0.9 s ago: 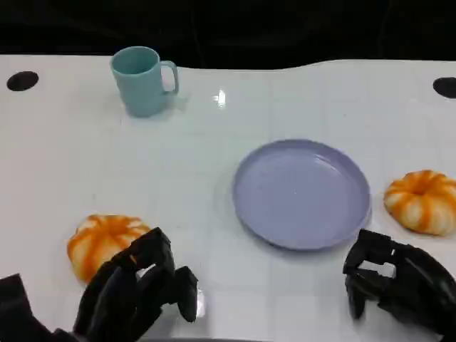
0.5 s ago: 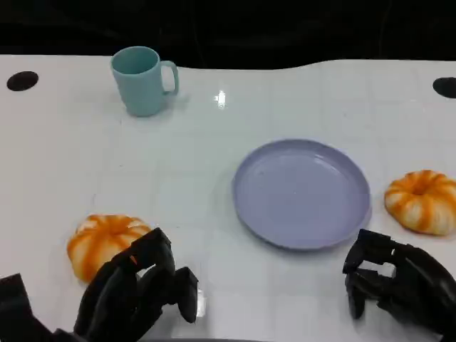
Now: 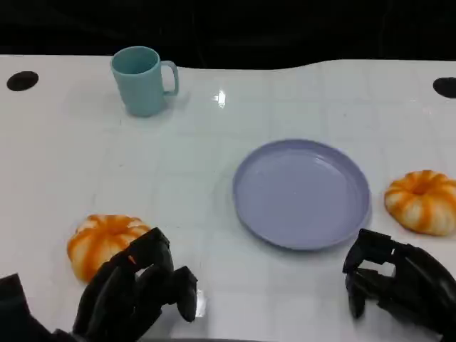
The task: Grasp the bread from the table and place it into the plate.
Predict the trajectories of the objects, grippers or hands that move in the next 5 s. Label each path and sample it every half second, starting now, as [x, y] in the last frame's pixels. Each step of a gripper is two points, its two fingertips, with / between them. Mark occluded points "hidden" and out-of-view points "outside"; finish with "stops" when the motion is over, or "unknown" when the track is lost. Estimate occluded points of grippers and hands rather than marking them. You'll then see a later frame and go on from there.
orange striped bread roll: [110, 248] [110, 248] [110, 248] [110, 248] [110, 248] [110, 247] [109, 241] [110, 230] [121, 205] [164, 166] [234, 149]
left gripper: [190, 319]/[166, 284] [185, 289]/[187, 249] [159, 281]/[175, 214] [125, 286]/[156, 207] [116, 286]/[153, 209] [110, 282]/[151, 215] [108, 273]/[147, 220] [116, 259]/[146, 219] [132, 233]/[155, 198] [175, 196]/[197, 157] [242, 180]/[266, 141]

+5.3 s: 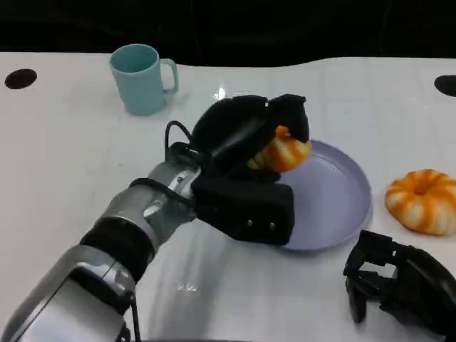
orange striped bread roll: [273, 145] [282, 163] [290, 181] [299, 199] stops
left gripper: [278, 175]/[305, 140] [283, 182]/[313, 135] [287, 189]/[320, 131] [292, 195]/[328, 127] [273, 212]/[304, 137] [253, 229]/[281, 147] [220, 247]/[247, 187] [176, 268]/[203, 256] [177, 284]/[187, 263] [179, 300]/[171, 271] [180, 313]/[158, 277]
right gripper: [358, 321]/[346, 274] [358, 319]/[345, 272] [357, 317]/[344, 270] [357, 316]/[343, 269] [353, 315]/[341, 268] [350, 313]/[338, 266] [347, 312]/[335, 266] [347, 312]/[334, 267] [348, 313]/[334, 268] stops

